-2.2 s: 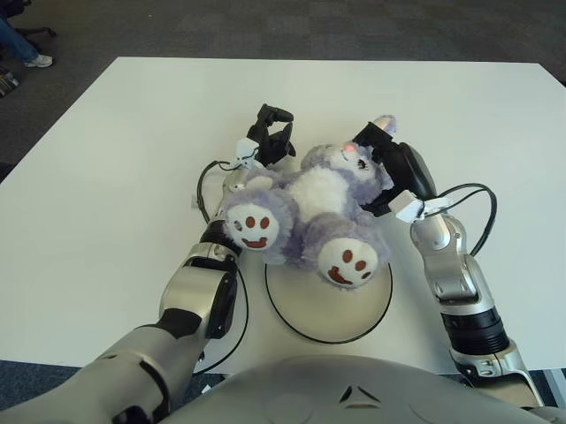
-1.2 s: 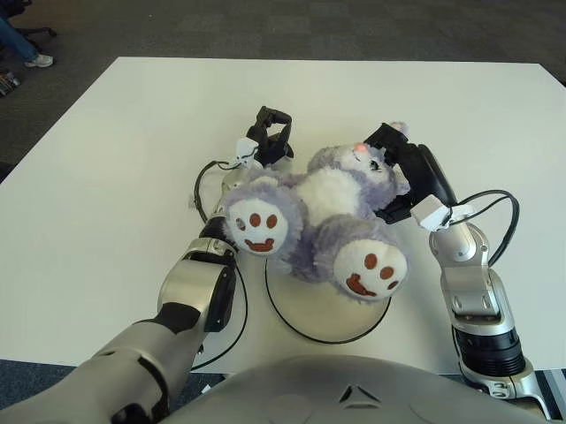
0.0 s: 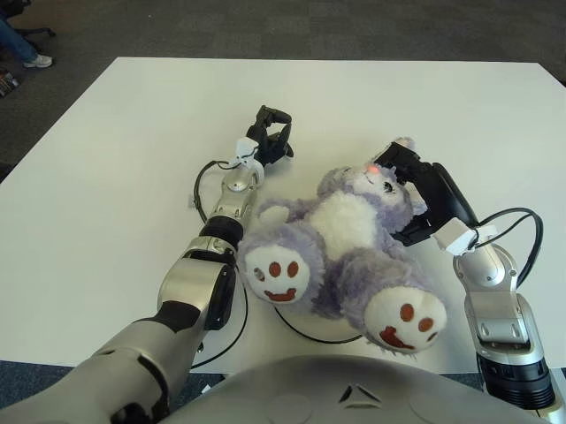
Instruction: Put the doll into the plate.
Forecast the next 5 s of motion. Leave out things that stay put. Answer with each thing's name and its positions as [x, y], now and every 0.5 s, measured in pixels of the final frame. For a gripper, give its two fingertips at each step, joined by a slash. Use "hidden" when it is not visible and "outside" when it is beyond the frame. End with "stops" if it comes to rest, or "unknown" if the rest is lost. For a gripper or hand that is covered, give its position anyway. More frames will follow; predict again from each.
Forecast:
purple plush bunny: [343, 246] [351, 253] [335, 239] [317, 212] [317, 200] [317, 203] stops
right gripper: [384, 231]/[372, 166] [386, 233]/[375, 167] [386, 228]/[376, 165] [386, 222]/[376, 156] [385, 218]/[377, 146] [388, 215]/[379, 142] [396, 213]/[390, 138] [426, 204]/[422, 125] [472, 191]/[464, 104] [519, 178]/[507, 82] [518, 179]/[506, 83]

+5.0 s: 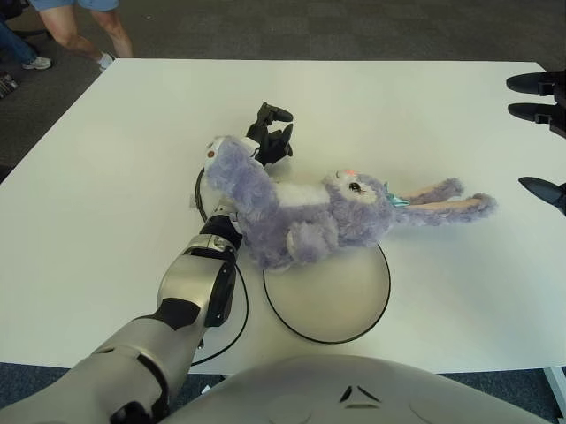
purple plush bunny: [317, 208] [317, 208] [316, 208] [317, 209] [319, 230] [321, 250] [322, 258] stops
left gripper: [292, 124]/[293, 118] [293, 124]/[294, 117] [293, 125]/[294, 118] [294, 123]/[295, 117] [290, 122]/[292, 117] [287, 122]/[289, 117] [285, 123]/[287, 117] [284, 124]/[286, 119] [282, 125]/[284, 120] [277, 125]/[279, 120] [273, 126]/[276, 120]
right gripper: [518, 179]/[506, 83] [517, 181]/[505, 85] [500, 170]/[508, 82] [426, 175]/[457, 125] [430, 166]/[460, 126] [434, 157]/[462, 126] [442, 151]/[465, 129] [455, 147]/[468, 135] [464, 145]/[468, 143] [463, 152]/[457, 163] [461, 157]/[449, 175]

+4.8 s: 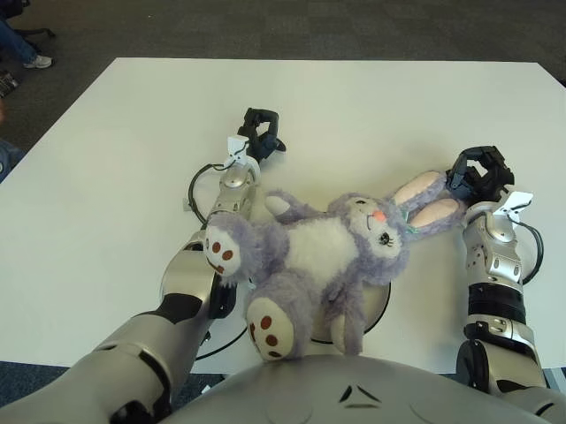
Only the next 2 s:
right gripper: [463, 156]/[450, 176] [458, 157]/[447, 174] [456, 158]/[459, 154] stops

